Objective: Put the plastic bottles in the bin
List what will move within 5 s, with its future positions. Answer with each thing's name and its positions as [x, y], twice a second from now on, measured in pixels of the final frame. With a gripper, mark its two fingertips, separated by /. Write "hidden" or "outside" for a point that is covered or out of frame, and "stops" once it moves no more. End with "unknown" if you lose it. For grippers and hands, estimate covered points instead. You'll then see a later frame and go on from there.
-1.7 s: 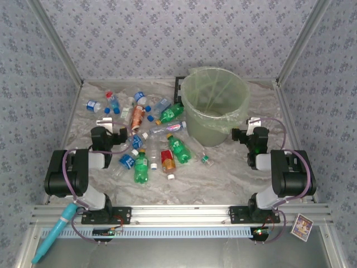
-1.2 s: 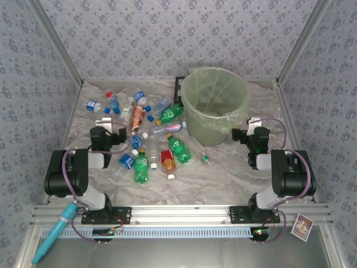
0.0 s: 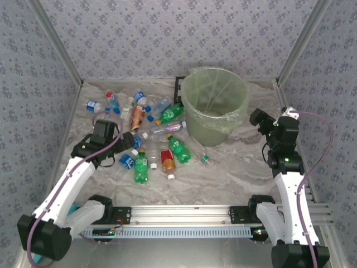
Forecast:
clear bottle with blue label and white cap: [124, 164] [124, 164] [125, 164] [129, 165] [130, 166] [127, 164] [141, 143] [169, 109] [195, 77] [201, 89] [207, 101]
bottle with red and gold label: [168, 162] [168, 162] [168, 163] [170, 167] stops
clear unlabelled bottle with white cap: [153, 152] [153, 152] [154, 153] [159, 153] stops
green bottle with yellow cap: [141, 167] [141, 167] [142, 167] [144, 166] [144, 166] [146, 165] stops
robot's left gripper: [106, 149]/[125, 139] [107, 170]/[126, 159] [110, 170]/[129, 161] [116, 167]/[132, 159] [120, 164]/[133, 158] [115, 168]/[127, 163] [118, 141]/[131, 135] [140, 103]/[151, 96] [188, 73]/[199, 65] [204, 76]/[216, 68] [199, 80]/[217, 71]
robot's right gripper: [258, 111]/[276, 122] [238, 107]/[258, 112] [236, 109]/[257, 112] [236, 106]/[258, 109] [236, 106]/[258, 109] [237, 107]/[259, 110] [239, 104]/[260, 107] [241, 104]/[263, 107] [245, 106]/[267, 110] [248, 110]/[272, 113] [248, 110]/[271, 114]

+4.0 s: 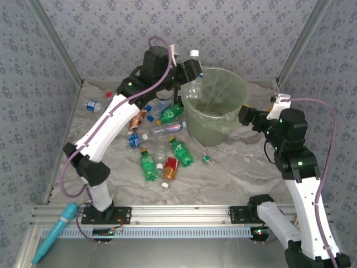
clear bottle with blue label and white cap: [195, 77] [201, 89] [207, 101] [211, 111] hidden hidden hidden hidden hidden hidden hidden
bottle with red and gold label: [170, 170] [170, 170] [170, 170] [170, 170] [170, 170] [170, 170] [170, 170] [170, 170] [170, 170] [171, 167] [174, 148]
robot's left gripper: [185, 74]/[196, 66] [204, 76]/[216, 68] [199, 80]/[217, 70] [181, 78]/[202, 70] [156, 98]/[177, 90] [120, 128]/[139, 118] [118, 150]/[137, 142] [114, 159]/[133, 150] [113, 160]/[133, 152] [112, 160]/[132, 152] [111, 157]/[131, 150]
robot's right gripper: [244, 106]/[267, 110] [248, 110]/[272, 113] [248, 110]/[271, 114] [241, 116]/[263, 118] [227, 131]/[247, 131] [187, 148]/[210, 145] [172, 156]/[192, 158] [165, 166]/[181, 170] [166, 166]/[180, 171] [165, 164]/[177, 167] [165, 144]/[179, 145]

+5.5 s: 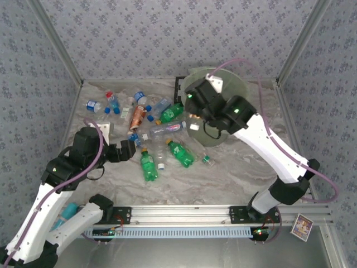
bottle with red and gold label: [197, 109] [230, 98] [229, 98] hidden hidden hidden hidden hidden hidden hidden hidden
clear unlabelled bottle with white cap: [160, 152] [160, 152] [160, 152] [160, 152] [160, 152] [160, 152] [160, 152] [160, 152] [160, 152] [160, 152] [169, 139]
robot's left gripper: [107, 147]/[129, 142] [107, 146]/[129, 142] [107, 145]/[128, 142] [106, 145]/[128, 142] [110, 145]/[132, 142] [101, 149]/[122, 142] [93, 158]/[113, 149] stops
robot's right gripper: [193, 101]/[207, 104] [226, 86]/[239, 93] [226, 85]/[242, 95] [217, 82]/[239, 93] [194, 99]/[219, 103] [158, 127]/[180, 117] [155, 145]/[169, 139] [153, 150]/[167, 147] [153, 151]/[166, 149] [153, 152]/[166, 150] [156, 149]/[168, 147]

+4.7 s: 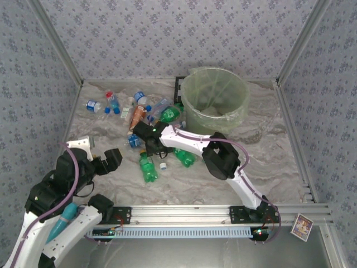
clear unlabelled bottle with white cap: [160, 152] [176, 130] [192, 108] [209, 94] [226, 94] [227, 97] hidden hidden hidden hidden hidden
robot's left gripper: [93, 158]/[113, 149] [93, 158]/[113, 149] [96, 153]/[115, 145] [107, 147]/[125, 141] [110, 146]/[127, 141] [110, 146]/[127, 141] [112, 144]/[130, 140] [120, 144]/[138, 137] [123, 152]/[140, 140] [128, 164]/[146, 152] [136, 170]/[153, 160]
robot's right gripper: [154, 152]/[166, 149] [155, 140]/[168, 137] [163, 105]/[179, 103] [216, 85]/[230, 90] [228, 82]/[240, 91] [226, 84]/[238, 94] [226, 81]/[243, 96] [228, 97]/[248, 110] [219, 110]/[240, 116] [211, 112]/[231, 114] [207, 109]/[227, 110]

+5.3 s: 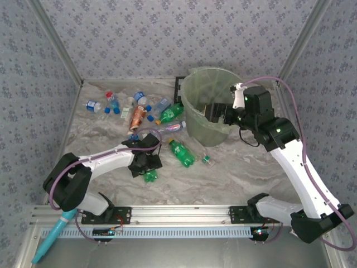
green bottle with yellow cap: [147, 166] [146, 166] [147, 150] [154, 120] [176, 89] [197, 74] [212, 99] hidden hidden hidden hidden
robot's left gripper: [139, 172]/[154, 164] [140, 171]/[151, 166] [140, 157]/[150, 151] [145, 126]/[155, 119] [169, 92]/[178, 85] [198, 76]/[207, 68] [197, 83]/[213, 73] [186, 88]/[204, 79] [151, 108]/[170, 98] [123, 128]/[140, 116] [117, 133]/[135, 120]
robot's right gripper: [207, 109]/[227, 110] [208, 111]/[228, 112] [208, 112]/[228, 112] [210, 111]/[229, 112] [217, 113]/[237, 114] [222, 115]/[243, 117] [224, 116]/[245, 117] [220, 116]/[240, 117] [196, 126]/[217, 123] [174, 139]/[195, 131] [174, 147]/[189, 139]

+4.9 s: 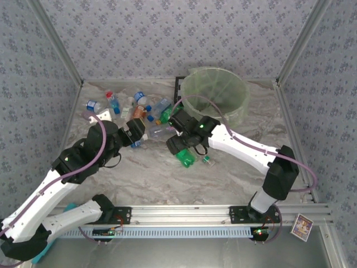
green bottle with yellow cap: [182, 153] [180, 153] [179, 153] [177, 153] [177, 152] [178, 146] [181, 125] [186, 115] [192, 113] [198, 111] hidden
robot's left gripper: [117, 133]/[134, 121] [118, 134]/[136, 122] [116, 134]/[134, 122] [114, 135]/[132, 123] [111, 141]/[131, 130] [109, 146]/[128, 134] [108, 142]/[126, 130] [119, 135]/[139, 124] [125, 131]/[145, 120] [127, 130]/[148, 120] [126, 128]/[146, 119]
robot's right gripper: [173, 147]/[189, 138] [173, 155]/[185, 147] [173, 159]/[184, 150] [172, 162]/[184, 154] [171, 160]/[183, 153] [170, 155]/[181, 148] [174, 134]/[186, 128] [198, 101]/[213, 96] [211, 89]/[225, 89] [204, 93]/[226, 92] [196, 103]/[220, 98]

